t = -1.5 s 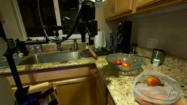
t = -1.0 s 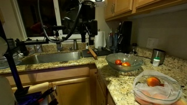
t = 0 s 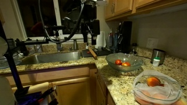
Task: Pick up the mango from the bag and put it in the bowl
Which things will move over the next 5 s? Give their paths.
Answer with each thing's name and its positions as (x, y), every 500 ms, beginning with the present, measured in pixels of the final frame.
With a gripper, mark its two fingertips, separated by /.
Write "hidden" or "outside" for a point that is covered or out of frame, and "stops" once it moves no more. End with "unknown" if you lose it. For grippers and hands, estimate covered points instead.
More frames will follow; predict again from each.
gripper: (94, 44)/(86, 42) (110, 46)/(99, 45) (127, 56)/(114, 54) (139, 67)/(125, 63) (139, 67)/(125, 63) (145, 63)/(130, 60) (153, 69)/(136, 64) (169, 79)/(148, 71) (164, 76)/(146, 68) (166, 79)/(148, 70) (164, 80)/(147, 70)

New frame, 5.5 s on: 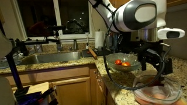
gripper: (161, 80)/(145, 71) (161, 80)/(145, 71) (163, 85)/(147, 75) (168, 85)/(152, 76) (163, 81)/(148, 73) (165, 79)/(150, 72) (171, 83)/(154, 75) (170, 84)/(154, 77) (171, 85)/(155, 77) (168, 84)/(153, 76) (167, 83)/(152, 75)

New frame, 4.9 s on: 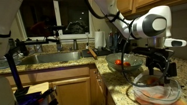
gripper: (167, 83)/(152, 75) (167, 84)/(152, 76) (168, 85)/(153, 77) (167, 84)/(153, 77) (166, 84)/(152, 76) (167, 86)/(152, 77) (168, 86)/(153, 77) (166, 87)/(152, 78) (166, 89)/(152, 80) (165, 85)/(151, 76) (165, 84)/(152, 75)

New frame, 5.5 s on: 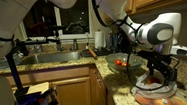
orange-red mango: (154, 81) (153, 81) (153, 81) (154, 83) (156, 84) (156, 84) (155, 84) (155, 84) (155, 84) (156, 84) (158, 85)
gripper: (166, 85)/(152, 76) (165, 85)/(151, 76) (165, 86)/(151, 76) (168, 87)/(153, 78) (169, 88)/(153, 80) (168, 88)/(153, 79) stops

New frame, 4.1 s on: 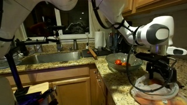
orange-red mango: (155, 84) (157, 84) (158, 85) (159, 85) stops
gripper: (166, 88)/(152, 79) (167, 88)/(152, 79) (166, 88)/(153, 80) (166, 86)/(157, 81) (164, 80)/(164, 80) (167, 82)/(160, 79) (169, 85)/(155, 78) (168, 89)/(154, 80) (169, 89)/(154, 81) (168, 90)/(155, 82) (167, 89)/(156, 83)

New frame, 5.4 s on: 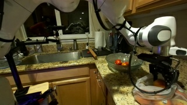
orange-red mango: (160, 84) (156, 79) (150, 75) (145, 69) (141, 63) (137, 59) (138, 58) (137, 59) (131, 59) (127, 61) (126, 62)
gripper: (167, 88)/(156, 82) (163, 81)/(152, 76) (157, 77)/(146, 73) (152, 70)/(142, 67) (146, 62)/(137, 59) (141, 59)/(133, 57) (145, 58)/(135, 55) (145, 60)/(135, 57) (136, 59)/(127, 56) (132, 62)/(124, 59) (131, 64)/(123, 60)

